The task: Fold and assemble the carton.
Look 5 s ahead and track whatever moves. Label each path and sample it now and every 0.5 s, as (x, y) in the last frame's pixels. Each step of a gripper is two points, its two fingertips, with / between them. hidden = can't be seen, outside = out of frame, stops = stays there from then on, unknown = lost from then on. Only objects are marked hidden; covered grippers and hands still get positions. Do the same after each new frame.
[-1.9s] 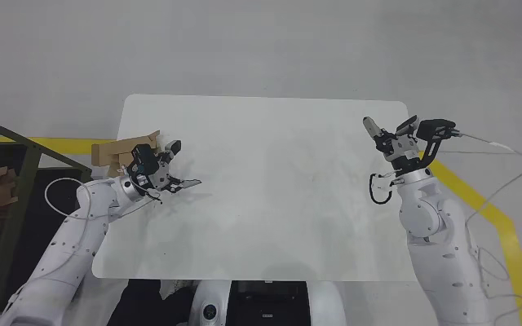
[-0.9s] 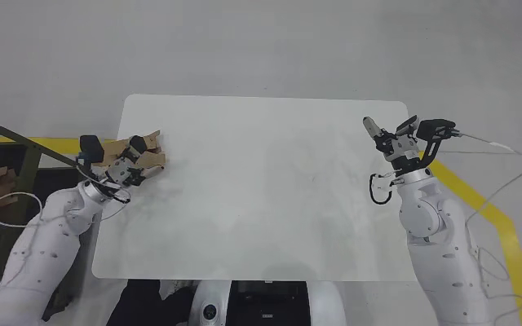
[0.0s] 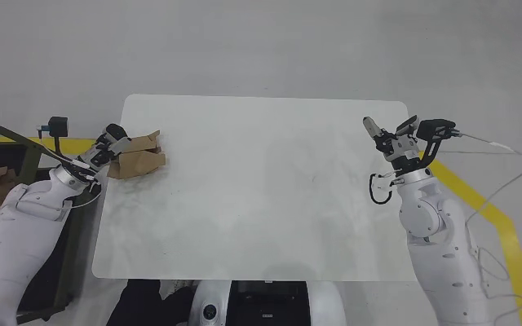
brown cardboard carton: (133, 155) (133, 155) (133, 155) (137, 155) (141, 155) (142, 155) (142, 155) (144, 153) (135, 143) (149, 122) (197, 123)
robot's left gripper: (121, 128)/(129, 140) (108, 126)/(115, 128) (76, 125)/(71, 113) (71, 146)/(69, 125) (100, 154)/(94, 131) (91, 158)/(92, 135) (98, 156)/(102, 138) (102, 145)/(103, 145) (86, 124)/(86, 124) (97, 91)/(97, 91) (161, 82)/(161, 82)

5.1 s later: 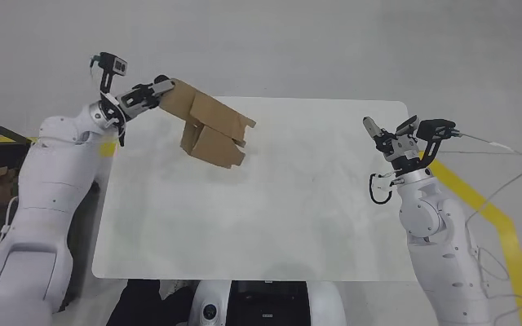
brown cardboard carton: (209, 125) (246, 130) (248, 134) (248, 134) (250, 142) (252, 164) (254, 182) (257, 192) (259, 198) (260, 203) (261, 206)
robot's left gripper: (175, 82)/(174, 82) (219, 85)/(219, 85) (222, 88)/(222, 88) (222, 88)/(222, 88) (230, 95)/(230, 95) (241, 117)/(241, 117) (248, 125)/(248, 125) (254, 135)/(254, 134) (262, 146)/(262, 146) (266, 147)/(266, 147) (267, 148)/(267, 148)
robot's right gripper: (362, 120)/(403, 116) (362, 120)/(403, 116) (362, 120)/(403, 116) (362, 120)/(403, 116) (342, 137)/(376, 124) (316, 164)/(329, 148) (312, 172)/(317, 159) (300, 186)/(301, 169) (282, 207)/(280, 184) (272, 207)/(270, 197) (271, 208)/(269, 203)

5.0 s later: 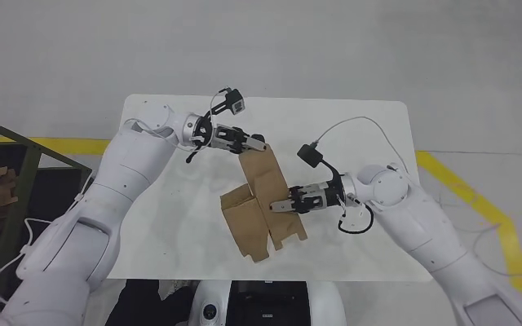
brown cardboard carton: (261, 206) (263, 205) (274, 180) (291, 147) (296, 138) (297, 120) (299, 120) (299, 120) (299, 120) (298, 119) (288, 123)
robot's left gripper: (267, 148)/(267, 148) (262, 149)/(259, 138) (243, 129)/(233, 116) (249, 138)/(245, 124) (250, 137)/(247, 121) (257, 132)/(257, 112) (269, 135)/(273, 117) (276, 129)/(278, 121) (277, 125)/(277, 124) (278, 124)/(278, 124) (263, 120)/(263, 120)
robot's right gripper: (271, 208)/(269, 203) (271, 204)/(271, 204) (284, 181)/(284, 181) (301, 150)/(301, 150) (305, 140)/(305, 140) (305, 123)/(304, 124) (305, 124)/(305, 124) (303, 125)/(303, 125) (303, 124)/(303, 125) (306, 122)/(302, 128) (338, 128)/(313, 148)

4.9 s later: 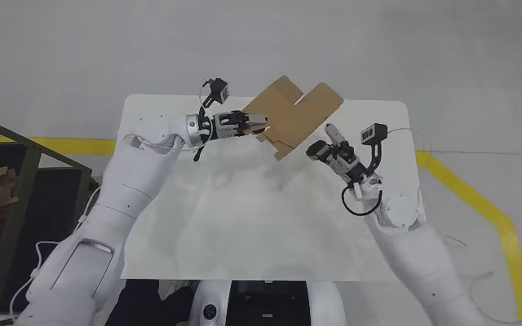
brown cardboard carton: (291, 116) (277, 153) (281, 181) (281, 181) (285, 193) (286, 189) (287, 187) (286, 187) (286, 187) (289, 181) (292, 179)
robot's left gripper: (267, 119)/(267, 119) (253, 151)/(253, 151) (255, 175)/(255, 175) (256, 175)/(256, 175) (260, 185)/(261, 185) (263, 180)/(263, 180) (263, 181)/(263, 181) (263, 180)/(263, 180) (263, 180)/(263, 180) (260, 177)/(262, 172) (255, 168)/(244, 154)
robot's right gripper: (331, 125)/(311, 142) (339, 155)/(325, 166) (339, 169)/(326, 173) (338, 169)/(326, 174) (324, 186)/(315, 187) (320, 194)/(311, 194) (317, 196)/(308, 195) (307, 199)/(305, 198) (305, 201)/(305, 201) (307, 198)/(307, 198) (311, 196)/(311, 196)

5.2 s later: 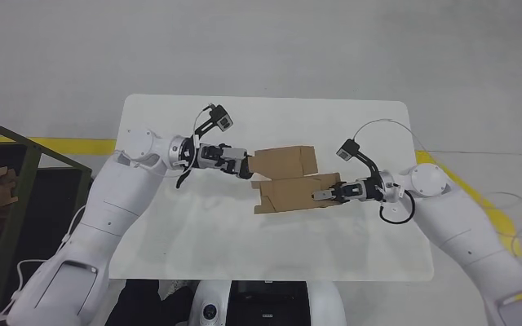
brown cardboard carton: (293, 180) (290, 183) (289, 183) (290, 181) (291, 179) (292, 176) (289, 176) (283, 180) (284, 187) (286, 192) (290, 192)
robot's left gripper: (255, 168)/(244, 153) (259, 161)/(250, 144) (260, 159)/(256, 144) (262, 162)/(262, 149) (268, 160)/(271, 154) (268, 158)/(268, 157) (270, 159)/(270, 159) (268, 166)/(268, 166) (273, 176)/(273, 176) stops
robot's right gripper: (312, 196)/(312, 196) (308, 199)/(308, 199) (308, 198)/(308, 198) (310, 197)/(310, 197) (308, 196)/(308, 196) (309, 193)/(308, 193) (312, 184)/(311, 186) (337, 181)/(329, 177) (319, 196)/(308, 189) (313, 189)/(304, 185) (308, 187)/(296, 187)

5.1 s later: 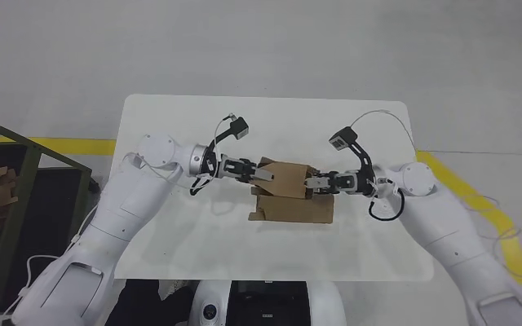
brown cardboard carton: (290, 192) (292, 189) (294, 186) (296, 184) (297, 182) (294, 183) (296, 182) (297, 186) (290, 197) (290, 190) (296, 176)
robot's left gripper: (274, 177)/(274, 177) (274, 178)/(274, 178) (275, 175)/(275, 175) (274, 178)/(276, 177) (266, 176)/(263, 172) (276, 178)/(272, 173) (281, 176)/(283, 175) (269, 168)/(266, 163) (268, 165)/(262, 159) (266, 158)/(258, 154) (269, 165)/(261, 162)
robot's right gripper: (308, 183)/(297, 184) (299, 179)/(294, 179) (295, 179)/(293, 179) (292, 177)/(292, 177) (293, 174)/(293, 174) (287, 175)/(287, 175) (289, 177)/(289, 177) (297, 177)/(297, 177) (281, 194)/(281, 194) (288, 178)/(287, 178) (295, 165)/(295, 165)

